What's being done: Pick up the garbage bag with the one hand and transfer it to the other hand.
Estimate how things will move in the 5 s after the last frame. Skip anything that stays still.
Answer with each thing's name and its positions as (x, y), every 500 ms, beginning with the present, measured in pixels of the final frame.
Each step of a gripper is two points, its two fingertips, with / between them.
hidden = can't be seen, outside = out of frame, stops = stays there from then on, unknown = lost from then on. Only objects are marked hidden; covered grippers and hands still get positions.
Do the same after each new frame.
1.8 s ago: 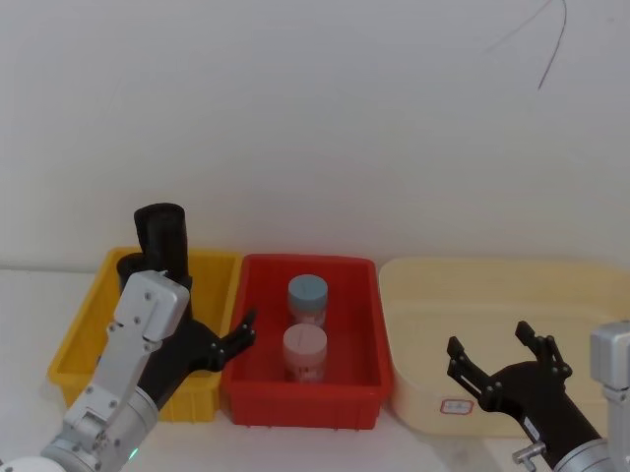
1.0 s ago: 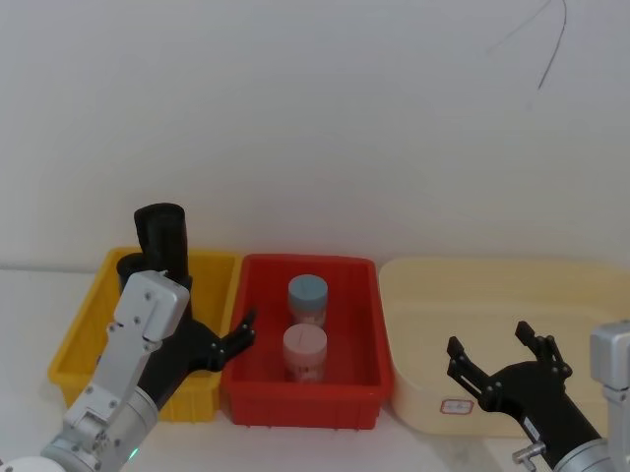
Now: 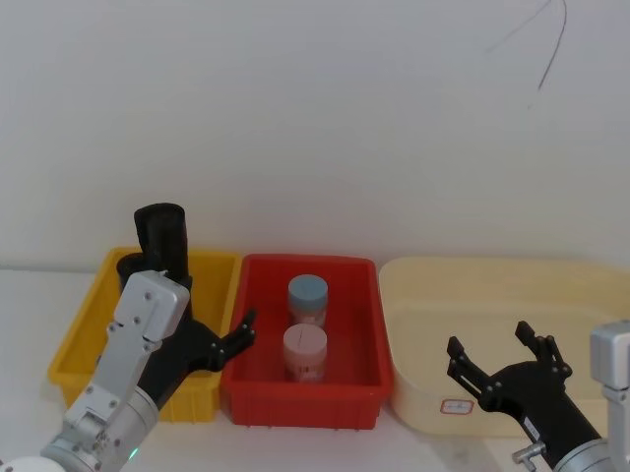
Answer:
black garbage bag roll: (146, 315) (146, 315) (146, 315) (146, 315) (146, 315) (146, 315) (146, 315) (146, 313) (162, 286) (206, 243) (279, 238)
left gripper: (184, 280)/(252, 313) (178, 284)/(248, 316) (151, 298)/(225, 329) (114, 309)/(189, 336) (93, 298)/(169, 324) (104, 277)/(177, 304) (101, 262)/(173, 288) (114, 259)/(170, 284) (139, 232)/(186, 253) (185, 191)/(232, 210) (262, 184)/(308, 206)

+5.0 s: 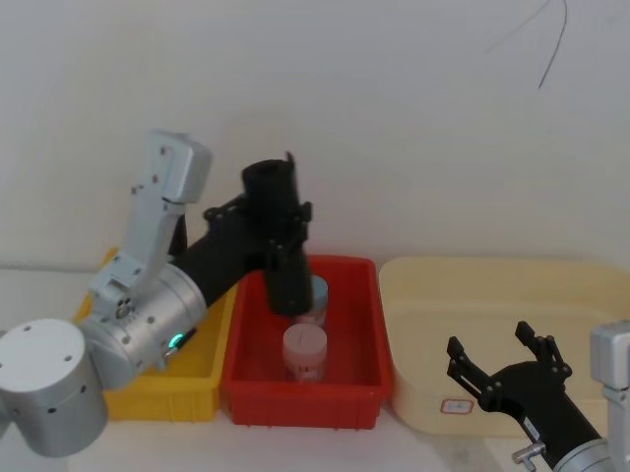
black garbage bag roll: (279, 238) (374, 253) (435, 264) (435, 254) (419, 227) (407, 212) (404, 208) stops
left gripper: (262, 184)/(308, 206) (363, 197)/(407, 222) (431, 207)/(472, 234) (433, 198)/(474, 224) (415, 171)/(457, 196) (403, 157)/(445, 180) (400, 153)/(442, 177) stops
right gripper: (453, 341)/(522, 326) (453, 341)/(522, 326) (453, 341)/(522, 326) (453, 341)/(522, 326) (453, 341)/(522, 326) (445, 329)/(513, 311) (422, 309)/(488, 286) (395, 288)/(458, 259) (368, 267)/(429, 233) (357, 260)/(416, 226) (366, 244)/(409, 219)

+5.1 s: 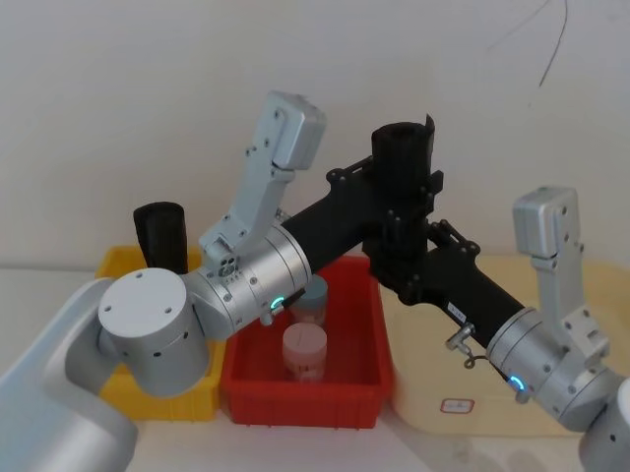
black garbage bag roll: (402, 206) (411, 197) (421, 189) (443, 185) (484, 202) (517, 285) (529, 332) (528, 340) stops
left gripper: (398, 150)/(439, 174) (395, 150)/(444, 178) (392, 149)/(450, 182) (390, 148)/(453, 185) (390, 148)/(453, 185) (390, 148)/(453, 185) (390, 148)/(453, 185) (379, 149)/(443, 184) (329, 145)/(395, 178) (257, 137)/(327, 167) (205, 130)/(277, 160)
right gripper: (368, 240)/(408, 218) (379, 233)/(419, 212) (390, 226)/(430, 205) (413, 221)/(453, 202) (456, 223)/(499, 209) (509, 249)/(557, 244) (533, 255)/(597, 253) (510, 246)/(581, 238) (455, 258)/(521, 242) (391, 286)/(450, 262) (336, 310)/(391, 280)

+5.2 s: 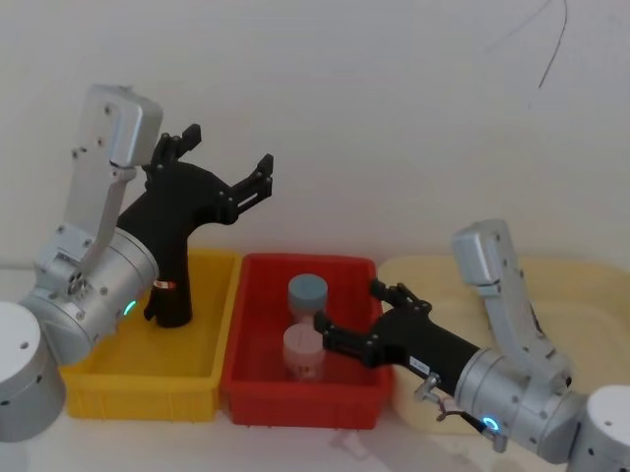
small jar with pink lid: (305, 354) (305, 354) (305, 354) (305, 354) (308, 352) (311, 350) (331, 320) (387, 268) (439, 264) (434, 305) (414, 331)
right gripper: (319, 318)/(374, 286) (296, 334)/(349, 302) (284, 345)/(334, 310) (278, 353)/(327, 316) (282, 351)/(325, 318) (288, 345)/(324, 319) (310, 307)/(347, 284) (369, 250)/(408, 230) (420, 247)/(461, 229) (424, 279)/(470, 261) (431, 284)/(487, 266)

